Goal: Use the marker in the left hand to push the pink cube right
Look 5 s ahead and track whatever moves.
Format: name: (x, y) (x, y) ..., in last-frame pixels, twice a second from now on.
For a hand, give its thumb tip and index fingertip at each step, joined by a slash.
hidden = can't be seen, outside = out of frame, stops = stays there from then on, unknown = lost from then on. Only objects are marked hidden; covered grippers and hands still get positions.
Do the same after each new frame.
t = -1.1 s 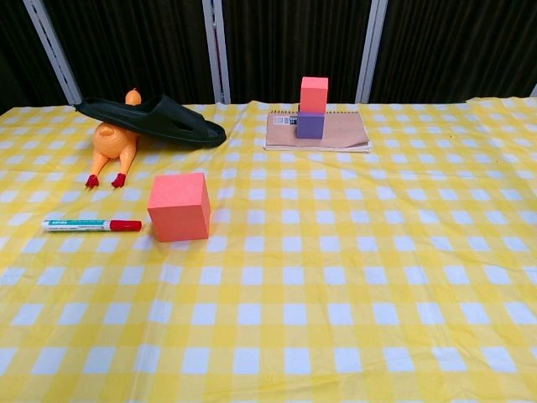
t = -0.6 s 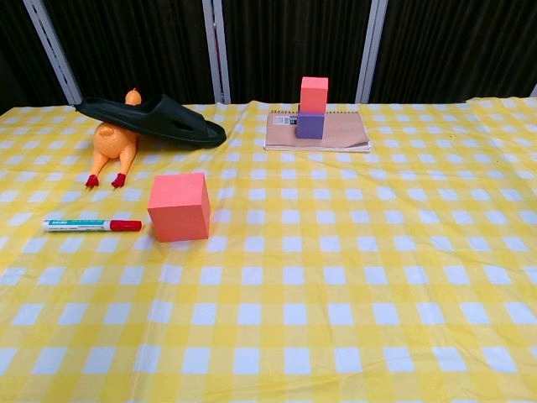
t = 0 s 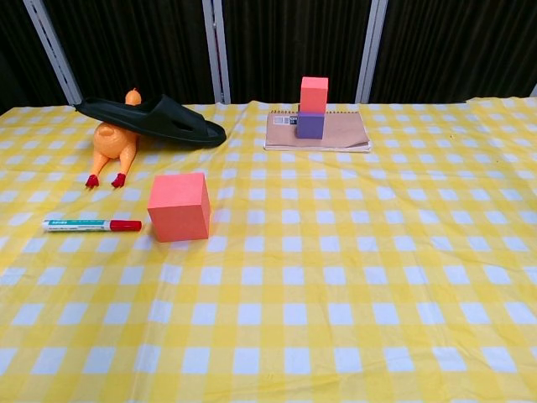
white marker with red cap: (92, 225) (92, 225) (92, 225) (87, 217) (96, 214) (128, 215) (165, 215) (164, 210) (200, 214) (245, 217) (247, 220)
large pink cube: (180, 207) (180, 207) (180, 207) (180, 207) (180, 207) (201, 207) (236, 208) (243, 208) (271, 210) (317, 214) (323, 216)
left robot hand: outside (40, 218)/(46, 195) (67, 231)/(71, 214) (67, 226)/(70, 213) (74, 222)/(77, 209) (105, 224)/(107, 211) (143, 224)/(145, 211) (142, 219)/(143, 207) (176, 222)/(179, 209) (218, 225)/(220, 212) (220, 228)/(222, 214)

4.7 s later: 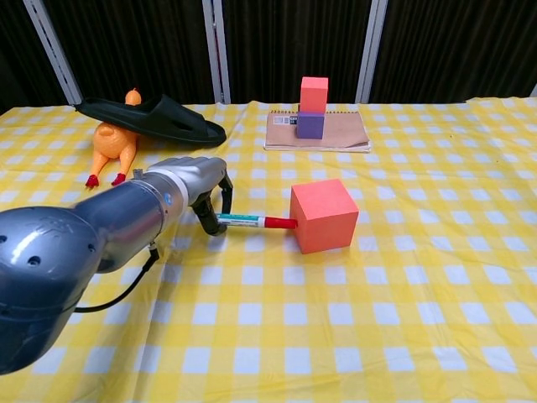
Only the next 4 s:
white marker with red cap: (252, 221) (244, 220) (278, 215) (293, 213) (283, 208) (174, 198) (110, 215) (110, 228) (110, 228)
large pink cube: (323, 216) (323, 216) (350, 212) (372, 213) (389, 214) stops
left robot hand: (224, 228)/(226, 214) (217, 228)/(219, 214) (249, 224)/(250, 209) (265, 223)/(265, 207) (256, 218)/(257, 202) (149, 206)/(151, 193) (76, 220)/(86, 192) (62, 228)/(82, 178) outside

